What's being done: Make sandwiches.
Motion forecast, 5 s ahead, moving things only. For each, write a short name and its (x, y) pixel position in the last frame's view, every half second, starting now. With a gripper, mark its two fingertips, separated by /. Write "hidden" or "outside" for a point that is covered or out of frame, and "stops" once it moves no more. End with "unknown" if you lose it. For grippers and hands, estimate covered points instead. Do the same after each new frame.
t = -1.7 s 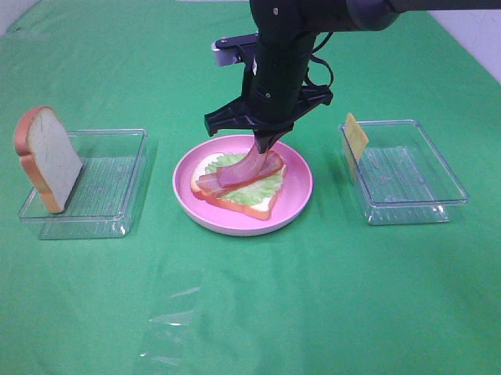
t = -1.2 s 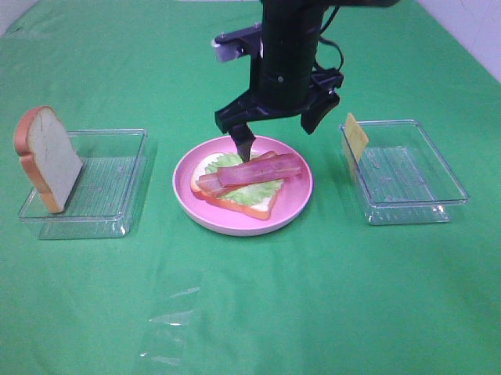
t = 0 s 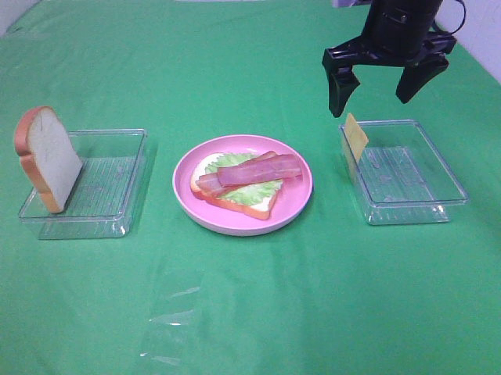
yellow cheese slice: (355, 142) (355, 142) (355, 142) (354, 142) (352, 141) (358, 127) (362, 95) (311, 101) (214, 130) (227, 153) (238, 170)
right gripper: (337, 116)/(403, 102) (322, 143)/(384, 131) (318, 152)/(377, 141) (333, 147)/(365, 137) (348, 144)/(355, 140) (358, 124)/(364, 120) (365, 87)/(371, 83) (312, 94)/(318, 89) (216, 125)/(221, 120) (239, 148)/(244, 143) (248, 164)/(263, 158)

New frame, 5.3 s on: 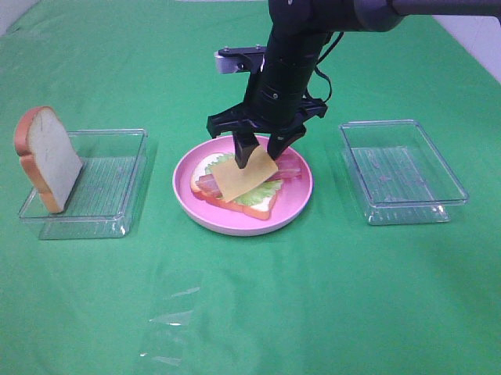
right gripper: (241, 168)/(273, 159) (248, 139)/(312, 116) (278, 120)/(348, 93) (375, 201)/(455, 157) outside outside outside outside outside outside outside

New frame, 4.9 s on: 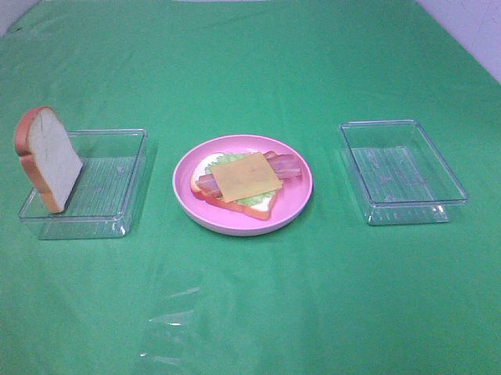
white bread slice: (48, 159) (48, 159) (48, 159) (48, 159) (48, 159) (48, 159) (48, 159) (48, 159) (50, 158) (54, 152) (86, 79)
left gripper: outside outside outside outside outside outside (57, 140)/(0, 147) (70, 149)/(4, 157) (60, 146)/(17, 154) (52, 138)/(30, 146) (81, 65)/(56, 74)

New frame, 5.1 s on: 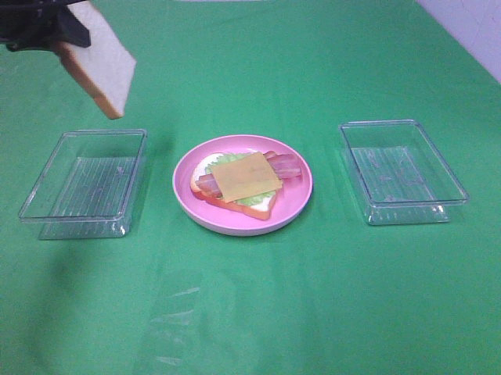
white bread slice: (94, 59) (208, 92) (242, 123) (255, 154) (243, 165) (235, 169) stops
left gripper: (88, 45)/(63, 55) (206, 78)/(182, 87) (239, 109)/(216, 118) (252, 140)/(229, 148) (255, 146)/(203, 160) (233, 143)/(165, 150) (185, 131)/(111, 120) (157, 120)/(79, 102) outside outside outside

